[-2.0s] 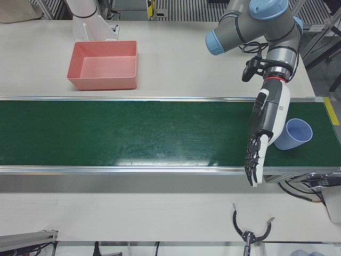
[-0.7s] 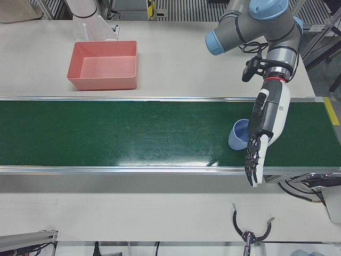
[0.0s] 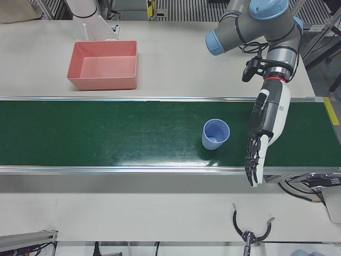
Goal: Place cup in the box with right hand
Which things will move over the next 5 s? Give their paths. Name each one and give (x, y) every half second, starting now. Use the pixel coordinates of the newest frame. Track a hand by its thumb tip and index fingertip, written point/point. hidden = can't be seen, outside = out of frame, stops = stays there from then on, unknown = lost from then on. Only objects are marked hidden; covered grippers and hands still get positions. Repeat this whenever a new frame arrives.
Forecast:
blue plastic cup: (215, 134) (194, 134) (173, 134) (151, 134) (129, 134) (107, 133) (86, 133) (65, 133) (45, 133) (26, 133) (8, 133)

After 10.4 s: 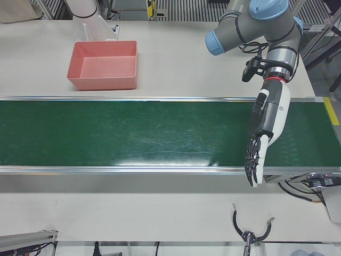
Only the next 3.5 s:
blue plastic cup: hidden (3, 31) (30, 38) (63, 47) (90, 62) (105, 73) stops
left robot hand: outside outside outside (72, 33)/(71, 53) (66, 30)/(72, 52) (61, 28)/(73, 51) outside outside

